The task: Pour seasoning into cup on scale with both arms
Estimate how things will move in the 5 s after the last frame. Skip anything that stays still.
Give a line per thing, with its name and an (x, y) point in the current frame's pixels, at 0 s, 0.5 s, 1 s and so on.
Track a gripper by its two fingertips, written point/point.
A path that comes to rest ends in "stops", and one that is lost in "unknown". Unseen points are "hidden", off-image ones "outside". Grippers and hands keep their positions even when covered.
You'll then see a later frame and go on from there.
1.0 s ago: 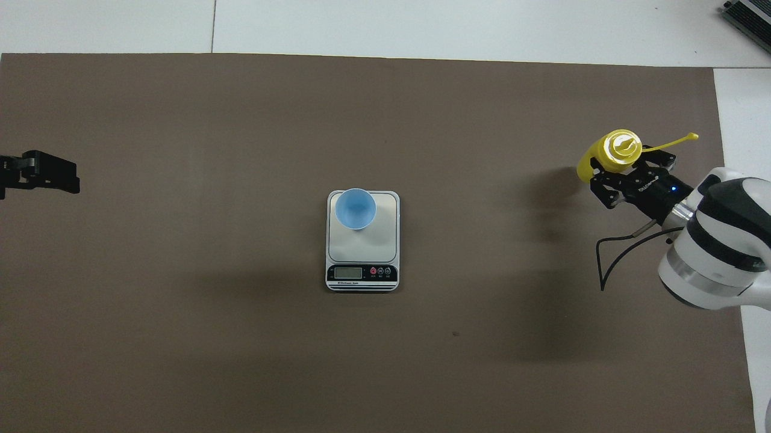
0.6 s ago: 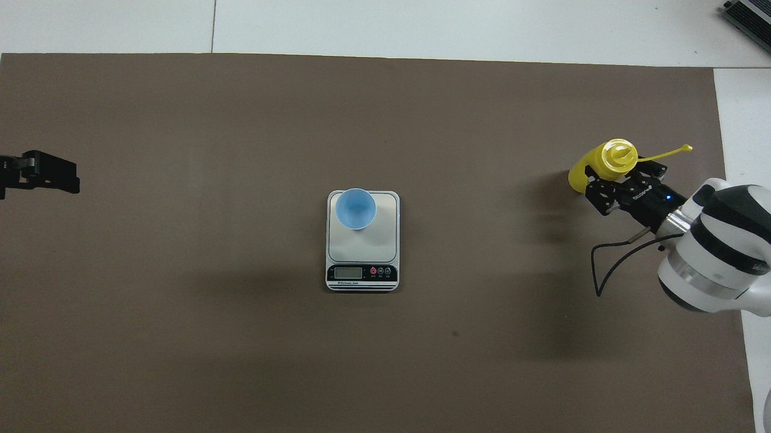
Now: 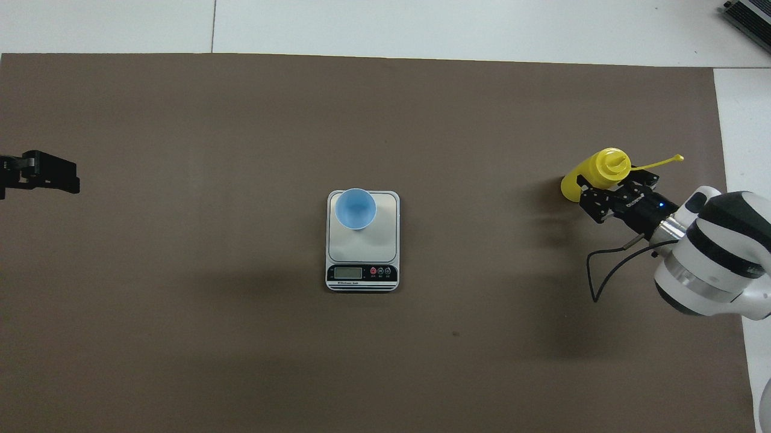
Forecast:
robot's right gripper: (596, 164)/(577, 176) (609, 161)/(574, 183) (609, 170)/(574, 191) (620, 185)/(584, 206) (632, 191)/(595, 211) (649, 195)/(608, 214) (667, 202)/(623, 220) (687, 194)/(642, 218) (692, 189)/(648, 214) (700, 182)/(656, 208) (710, 184)/(662, 203)

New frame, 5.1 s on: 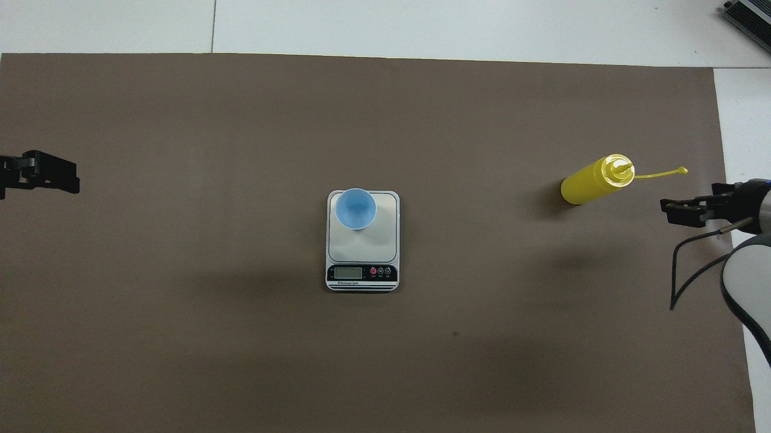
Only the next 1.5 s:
robot's right gripper: (716, 187)/(666, 202) (716, 200)/(658, 197) (711, 188)/(646, 179) (713, 186)/(647, 177)

